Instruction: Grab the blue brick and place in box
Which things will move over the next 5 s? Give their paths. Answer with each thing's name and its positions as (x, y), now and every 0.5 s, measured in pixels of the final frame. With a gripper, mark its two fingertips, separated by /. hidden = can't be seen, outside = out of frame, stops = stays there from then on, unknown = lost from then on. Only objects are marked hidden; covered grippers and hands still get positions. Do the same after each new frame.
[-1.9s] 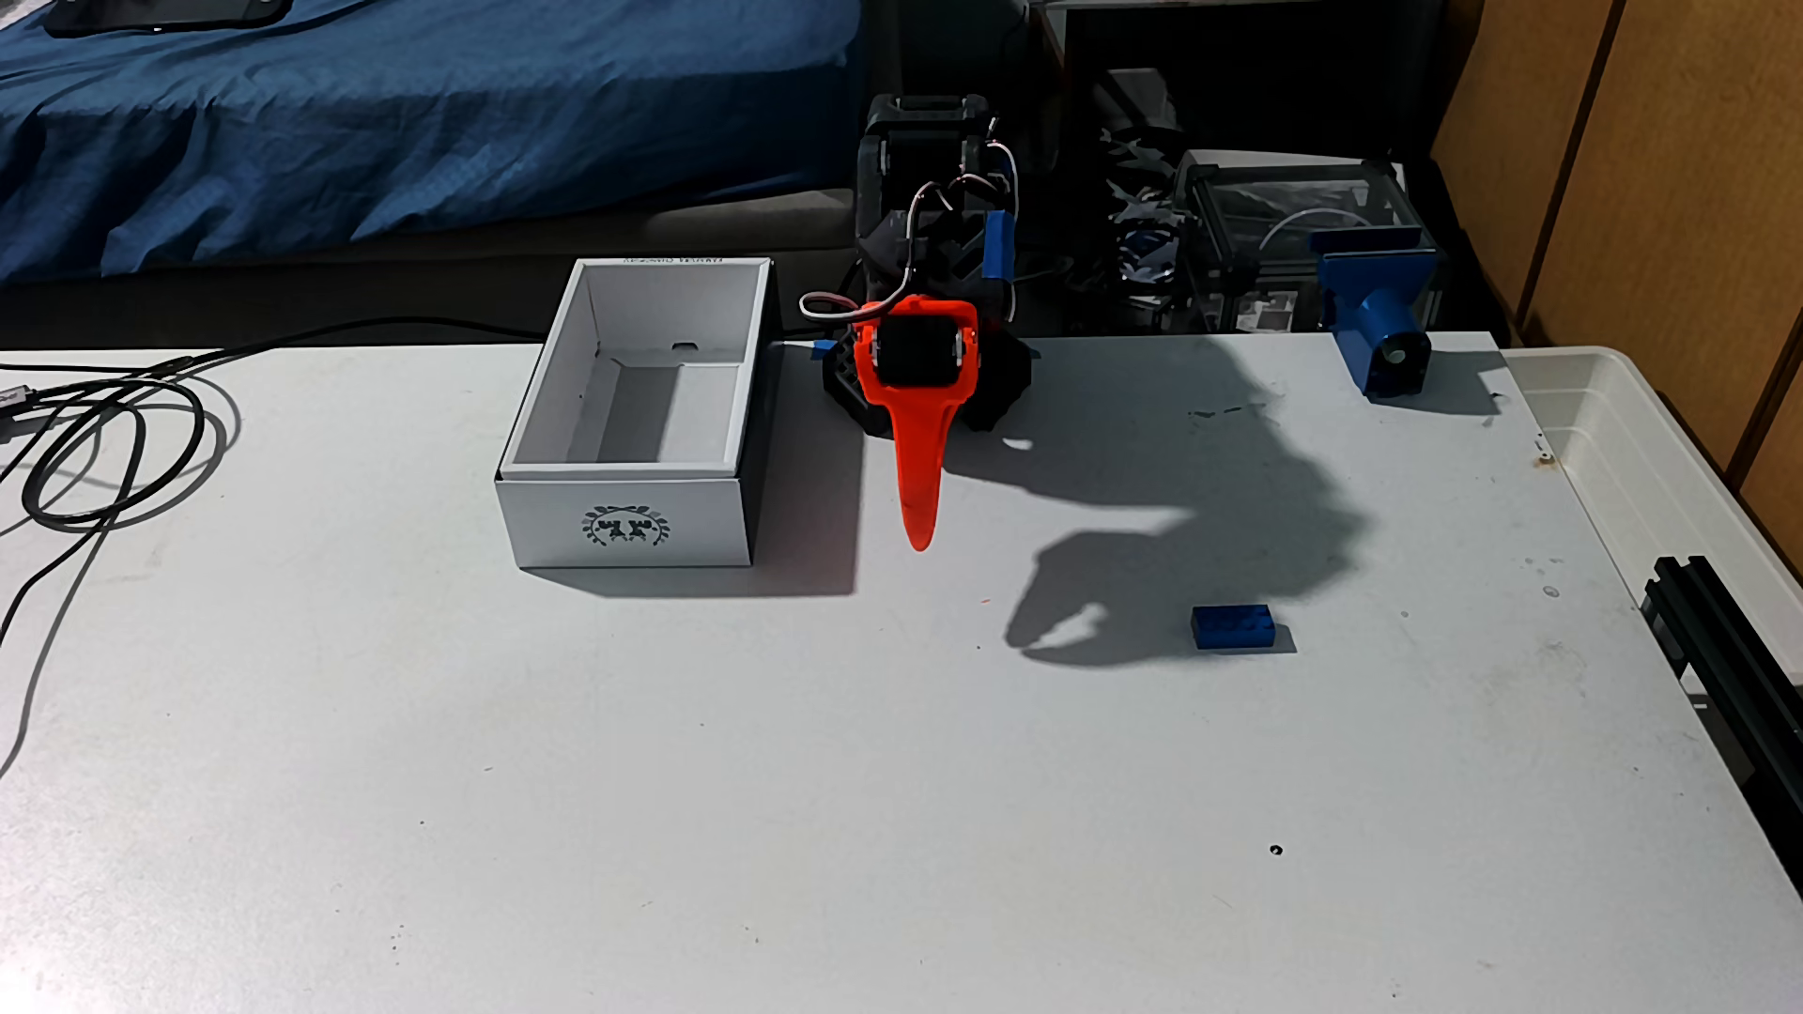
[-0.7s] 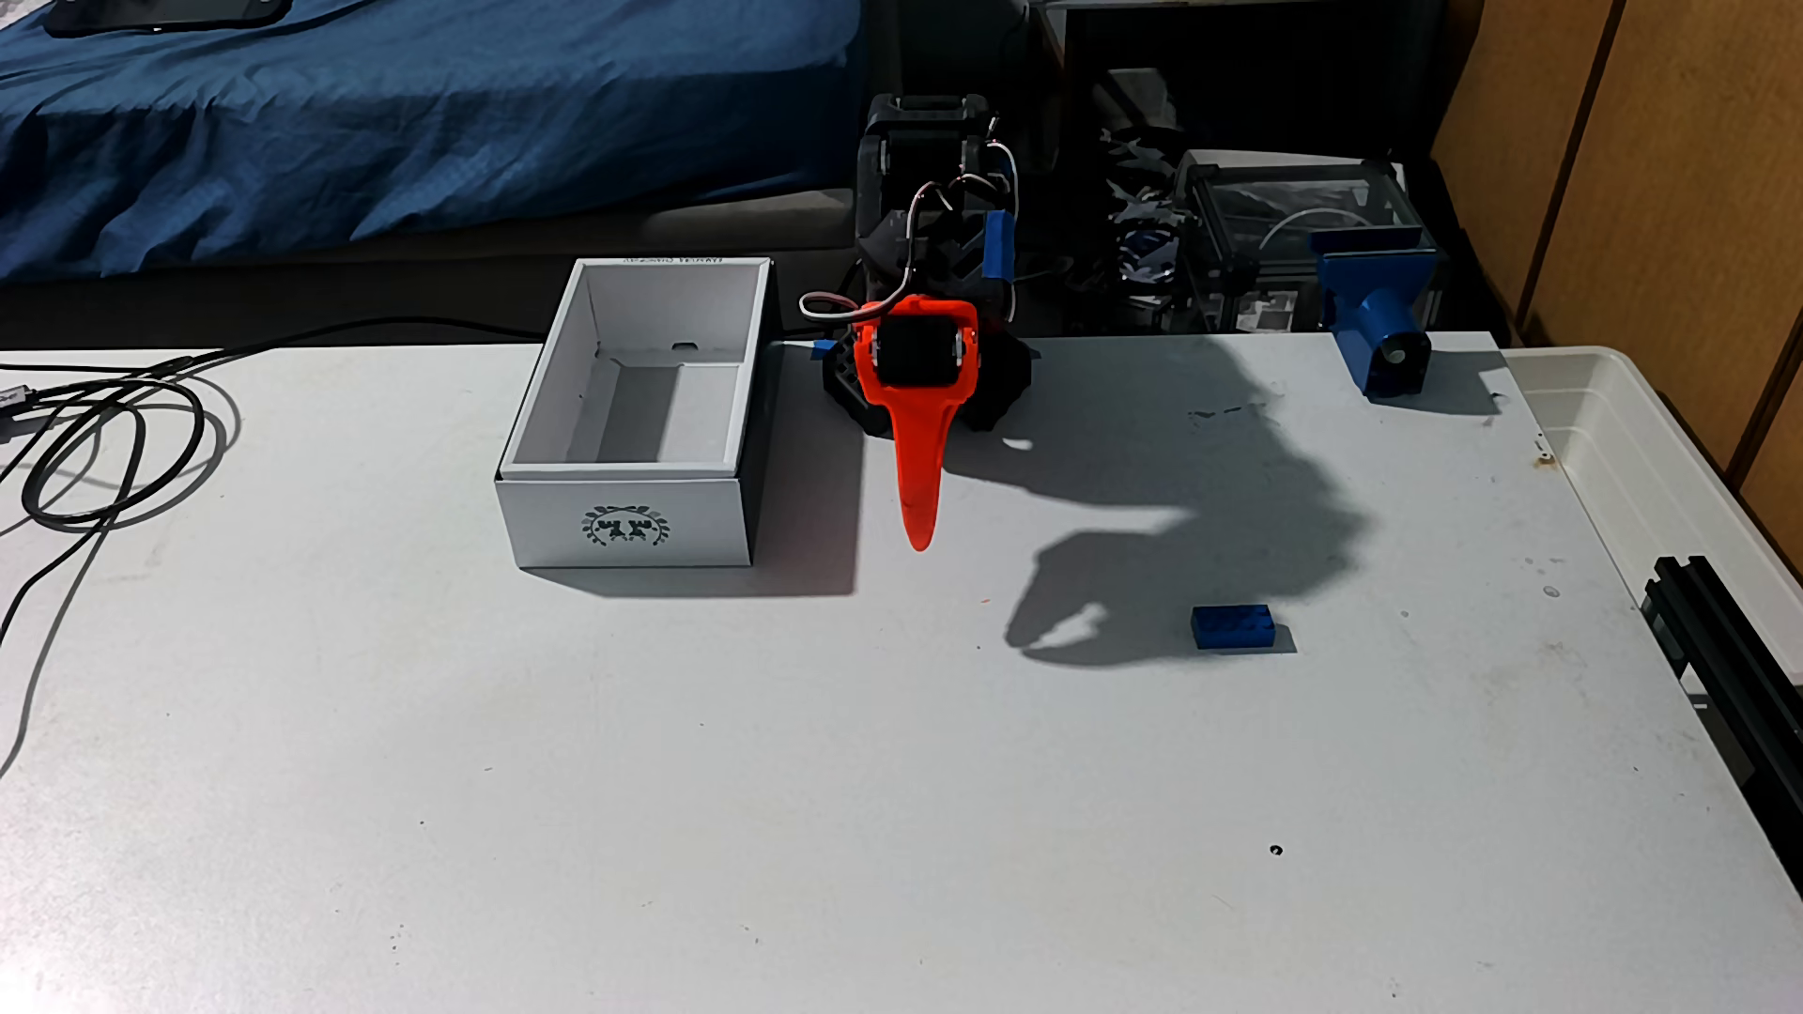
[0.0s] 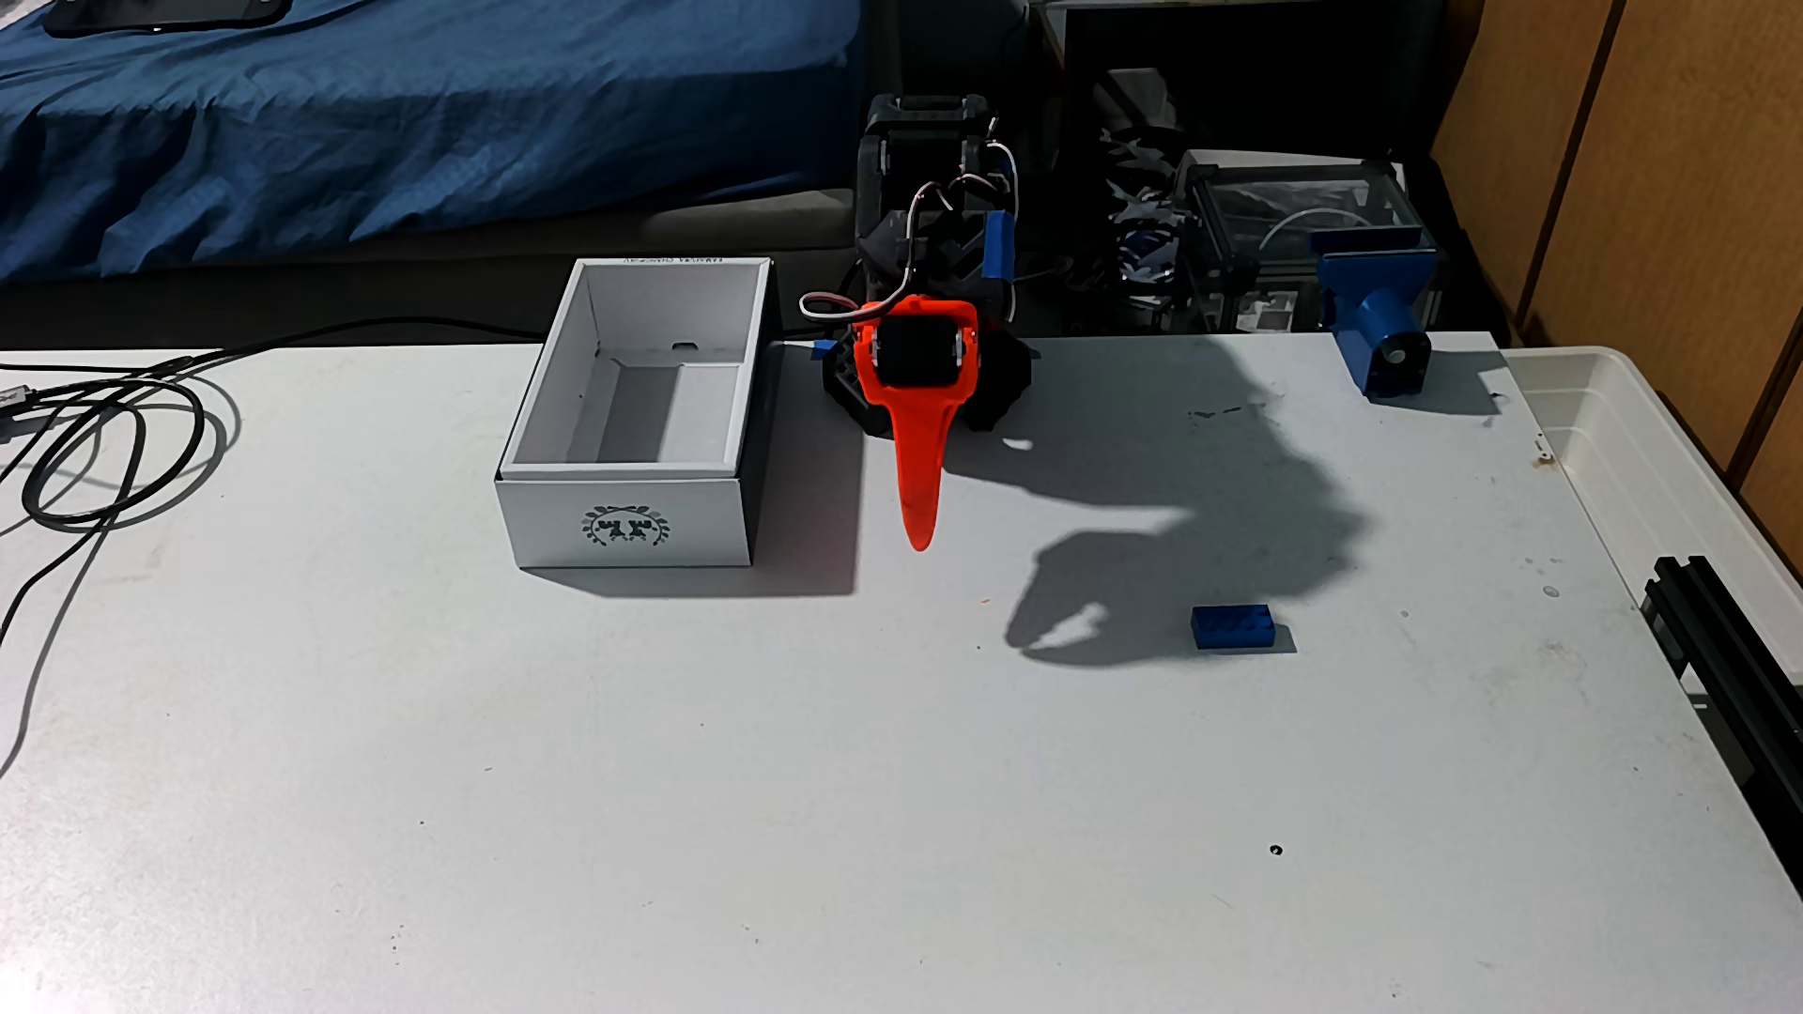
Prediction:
gripper: (920, 550)/(920, 550) (920, 550)/(920, 550) (920, 550)/(920, 550) (920, 550)/(920, 550) (920, 550)/(920, 550) (920, 550)/(920, 550) (920, 550)/(920, 550) (920, 550)/(920, 550) (876, 545)/(876, 545) (832, 435)/(832, 435) (820, 352)/(819, 352)

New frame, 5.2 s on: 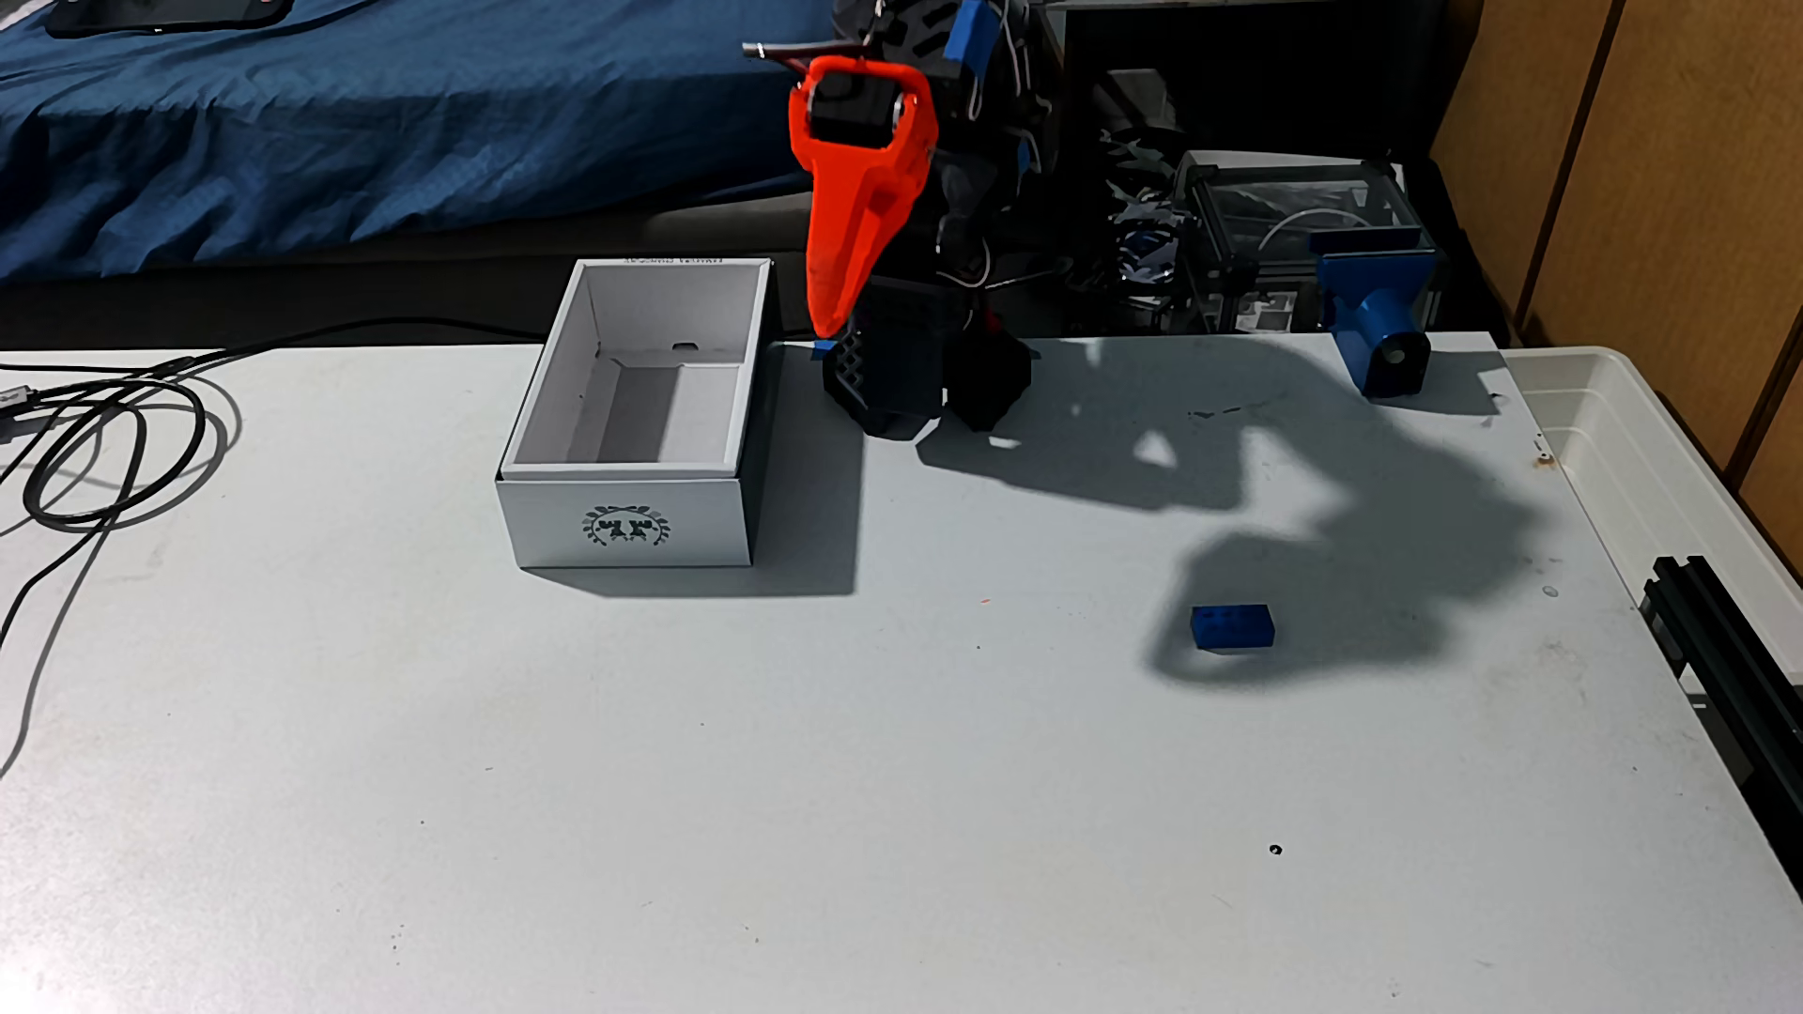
gripper: (820, 334)/(820, 334) (825, 378)/(825, 378) (930, 433)/(930, 433) (1003, 468)/(1003, 468) (1023, 515)/(1023, 515) (1054, 519)/(1054, 519) (1105, 521)/(1105, 522) (1115, 518)/(1115, 518) (1116, 514)/(1116, 515) (1148, 510)/(1148, 510) (1186, 556)/(1186, 556)

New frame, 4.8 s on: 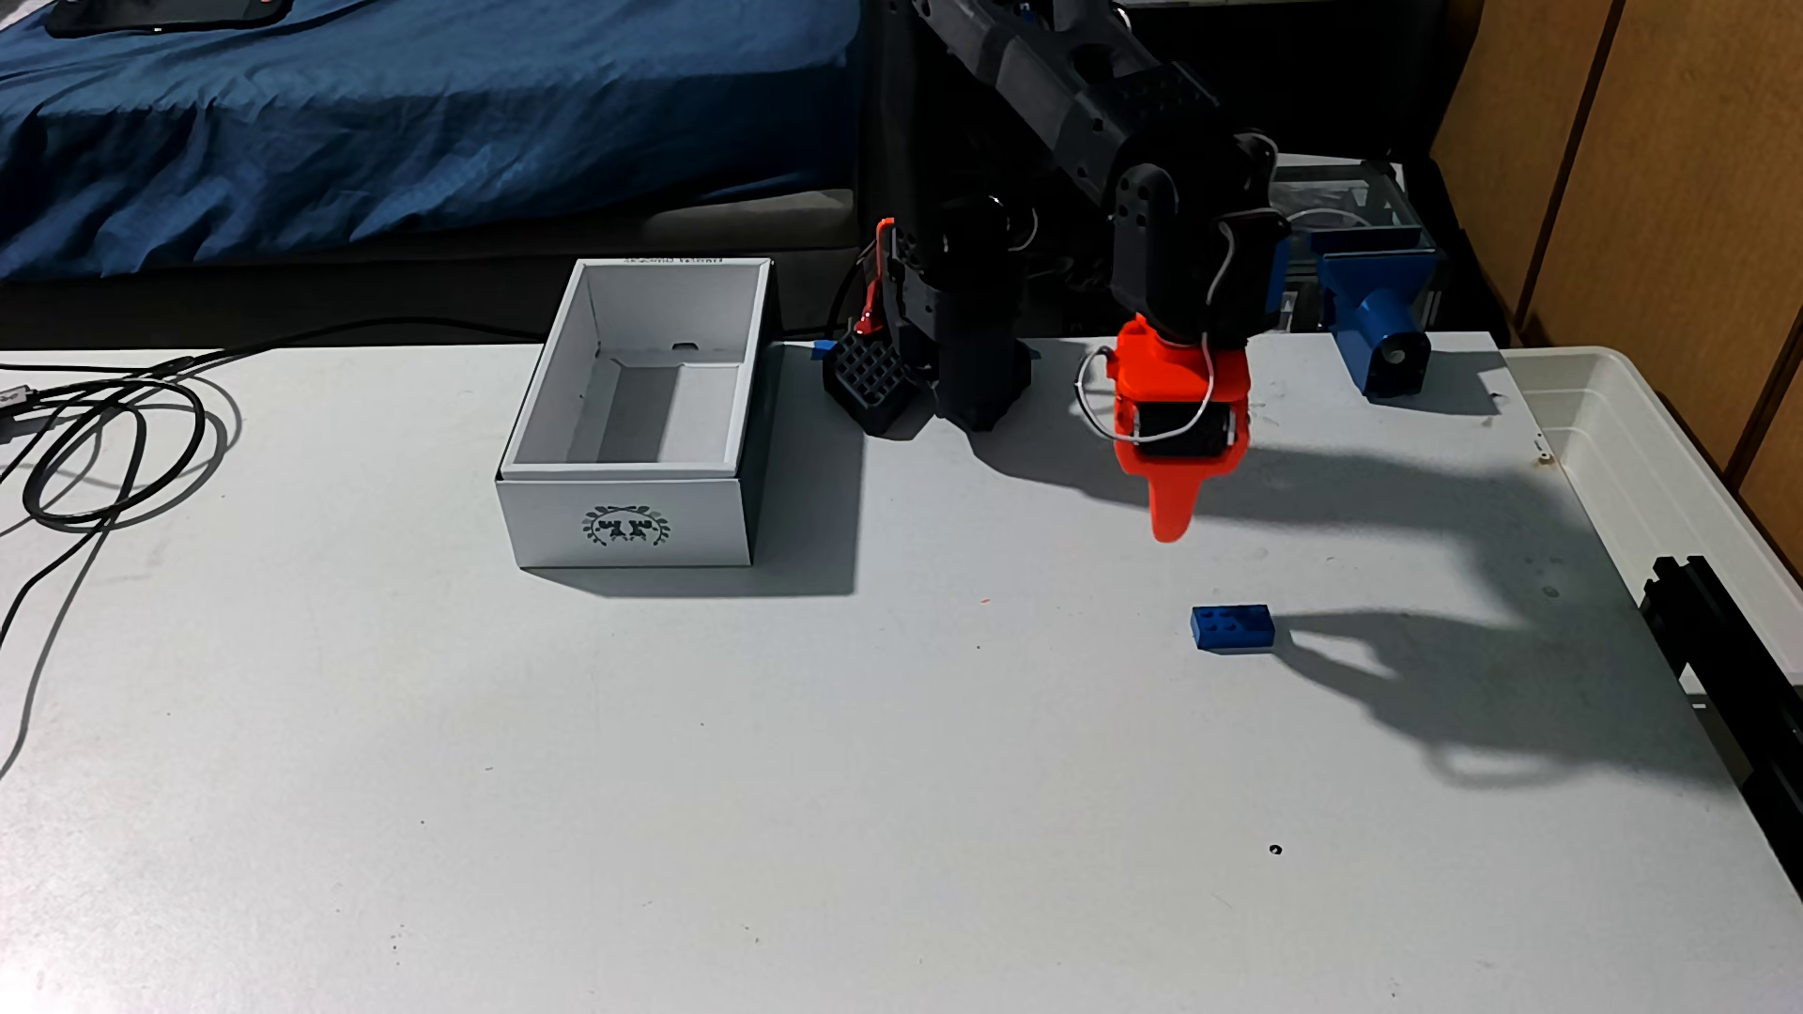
blue brick: (1231, 625) (1231, 625) (1231, 625) (1231, 625) (1231, 625) (1231, 625) (1224, 609) (1212, 582) (1200, 555) (1054, 504) (918, 473)
gripper: (1165, 541)/(1165, 541) (1220, 581)/(1220, 581) (1228, 588)/(1228, 589) (1209, 585)/(1216, 618) (1216, 580)/(1225, 613) (1237, 596)/(1247, 628) (1220, 609)/(1230, 643) (1222, 610)/(1225, 622) (1193, 550)/(1195, 563) (1051, 500)/(1047, 512) (921, 473)/(912, 484)

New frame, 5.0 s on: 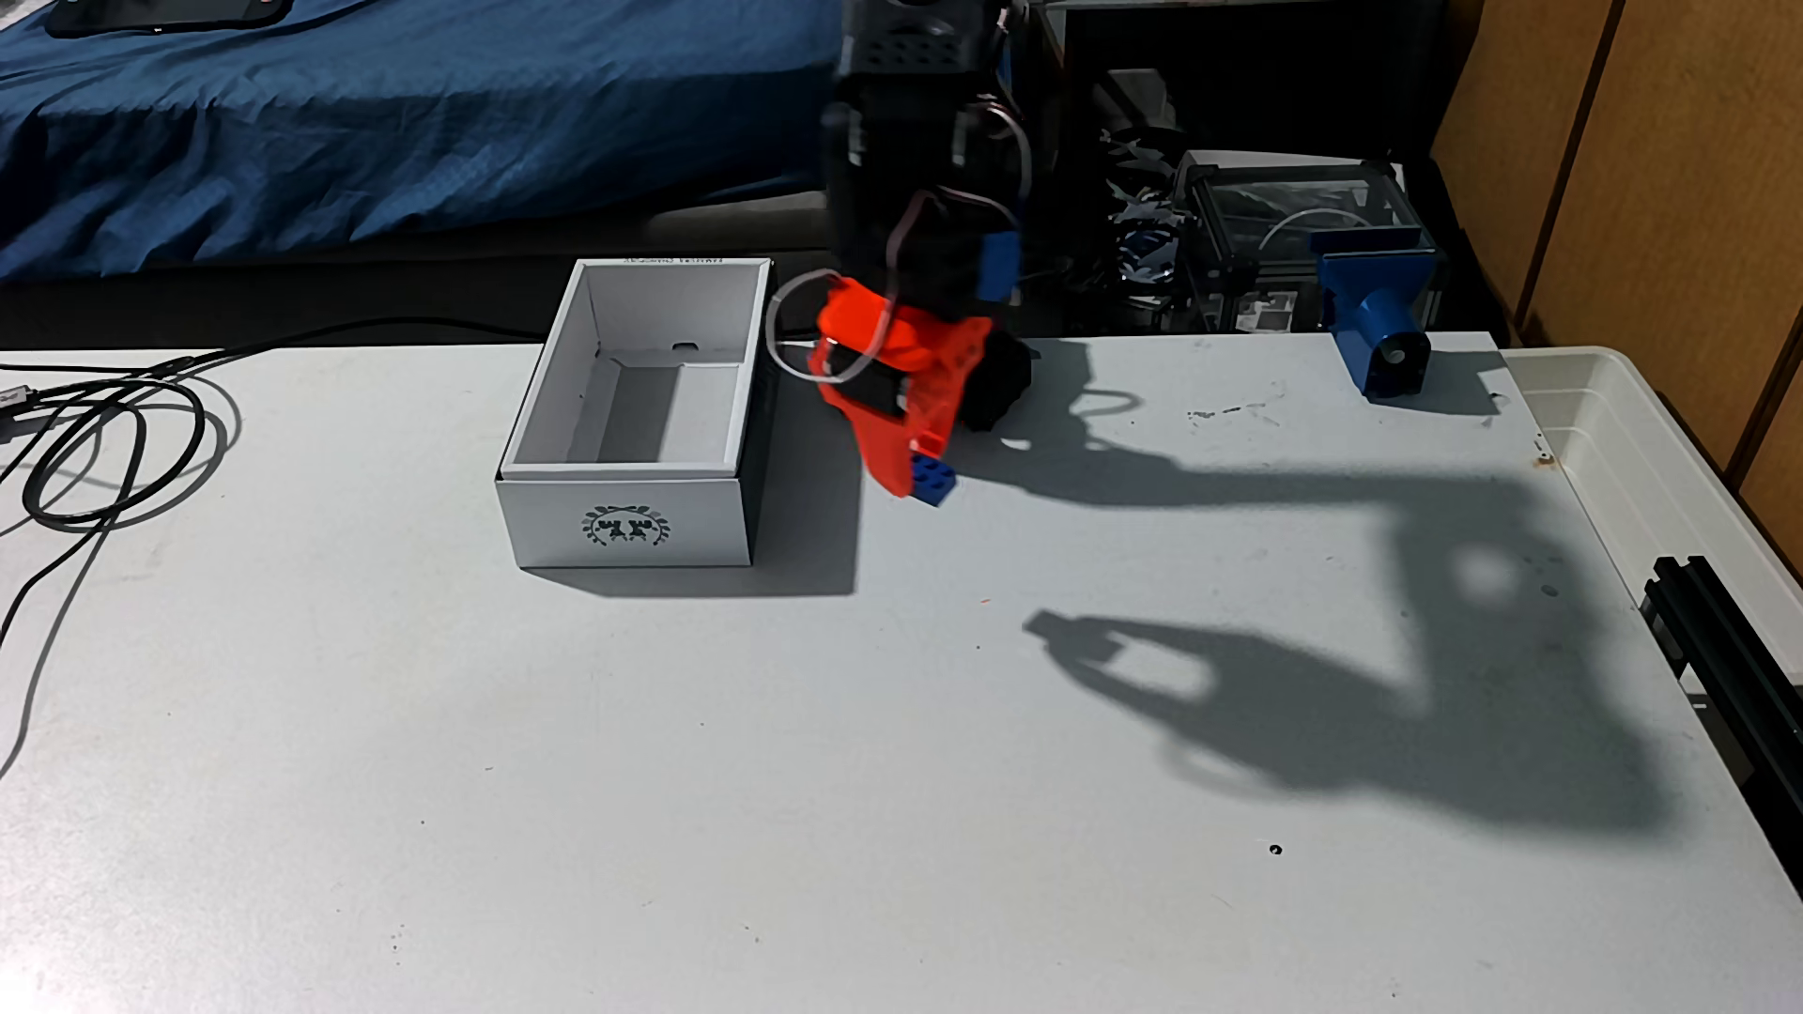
blue brick: (918, 473) (803, 437) (690, 418) (660, 388) (651, 359) (651, 366) (665, 423) stops
gripper: (921, 473)/(912, 484) (806, 442)/(795, 451) (684, 428)/(674, 436) (655, 385)/(645, 393) (654, 358)/(643, 366) (652, 344)/(639, 350) (652, 347)/(594, 373) (624, 293)/(604, 299) (694, 378)/(694, 378) (856, 452)/(856, 452) (904, 476)/(904, 476)

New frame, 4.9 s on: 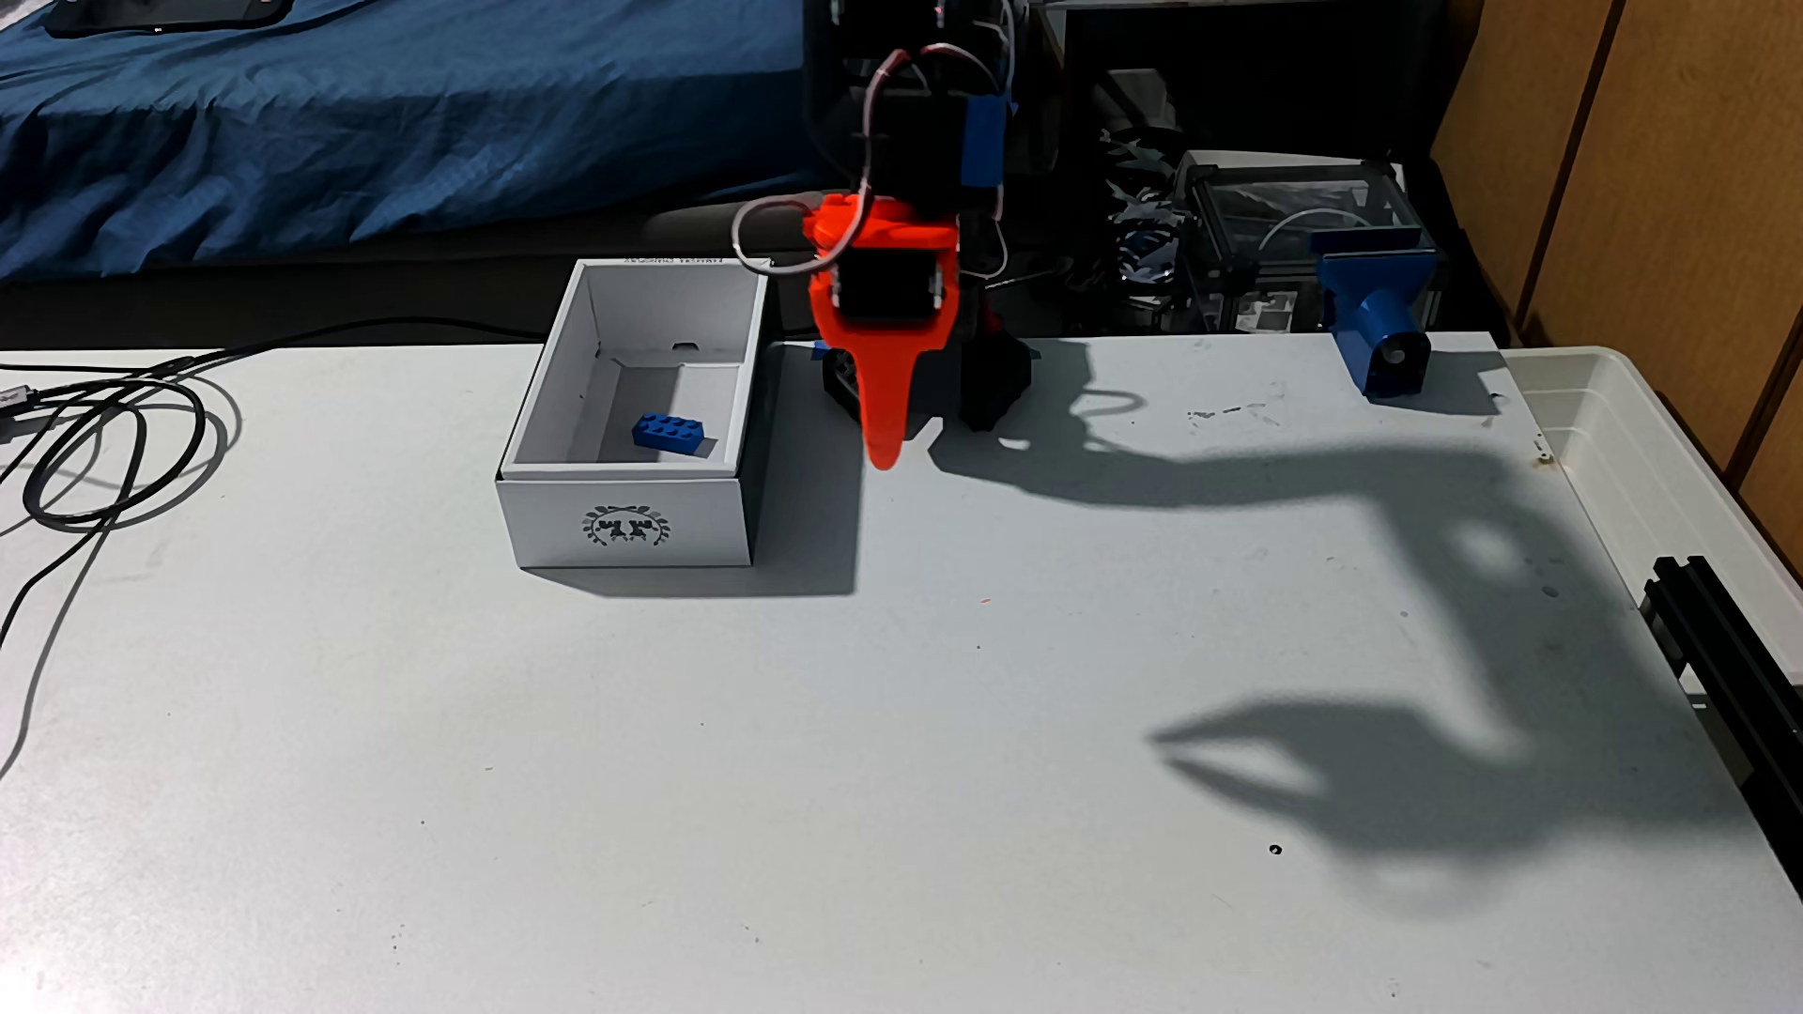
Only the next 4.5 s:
gripper: (885, 476)/(885, 476) (937, 407)/(937, 407) (941, 505)/(941, 505) (961, 535)/(961, 535) (932, 480)/(932, 480) (946, 493)/(946, 493) (947, 554)/(947, 554) stops

